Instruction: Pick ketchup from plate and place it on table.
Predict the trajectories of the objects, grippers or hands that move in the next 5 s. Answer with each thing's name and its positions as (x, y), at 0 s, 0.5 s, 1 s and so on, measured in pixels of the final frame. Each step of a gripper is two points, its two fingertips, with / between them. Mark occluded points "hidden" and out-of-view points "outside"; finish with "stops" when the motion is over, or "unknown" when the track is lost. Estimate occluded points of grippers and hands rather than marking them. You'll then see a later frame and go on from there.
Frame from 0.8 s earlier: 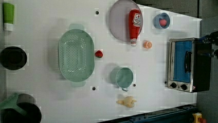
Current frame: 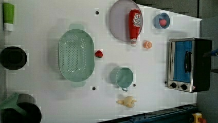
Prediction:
red ketchup bottle: (135, 26) (135, 26) (135, 26) (135, 26) (135, 26) (135, 26) (135, 25) (143, 24) (158, 25) (168, 36) (175, 50)
robot gripper: (203, 55)/(211, 71) (165, 45)/(176, 57) (150, 39)/(161, 47) (139, 35)/(149, 40) (132, 28)/(142, 32) (128, 27)/(135, 28) (127, 25)/(133, 26) (135, 24)/(141, 24) (148, 25)/(155, 26) (158, 35)/(165, 35) (166, 48)/(173, 49)

